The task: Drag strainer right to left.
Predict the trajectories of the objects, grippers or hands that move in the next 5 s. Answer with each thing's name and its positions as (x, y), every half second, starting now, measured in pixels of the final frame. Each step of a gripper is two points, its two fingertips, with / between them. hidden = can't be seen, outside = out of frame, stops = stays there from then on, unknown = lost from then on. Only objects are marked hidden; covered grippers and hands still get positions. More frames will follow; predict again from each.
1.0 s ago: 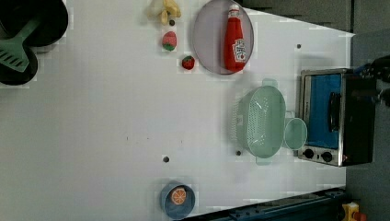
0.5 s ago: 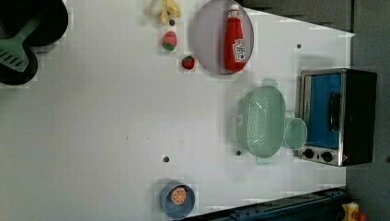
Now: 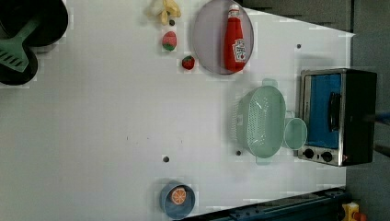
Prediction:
green oval strainer: (261, 121) (261, 121) (261, 121) (258, 120) (249, 118) (235, 119) (221, 119) (207, 119) (193, 118) (176, 118) (163, 119)
black two-finger gripper: (363, 118)/(373, 147) (274, 118)/(289, 141) (259, 103)/(266, 128) (249, 100)/(250, 126) (237, 101)/(240, 129) (219, 102)/(223, 132) (202, 102)/(207, 131) (186, 101)/(192, 131) (169, 101)/(176, 130) (152, 96)/(156, 128) (139, 97)/(142, 128)

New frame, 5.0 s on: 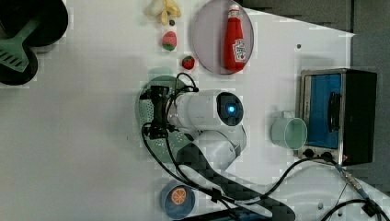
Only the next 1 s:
black two-finger gripper: (140, 97)/(143, 129) (133, 92)/(136, 125) (156, 112)/(165, 147)

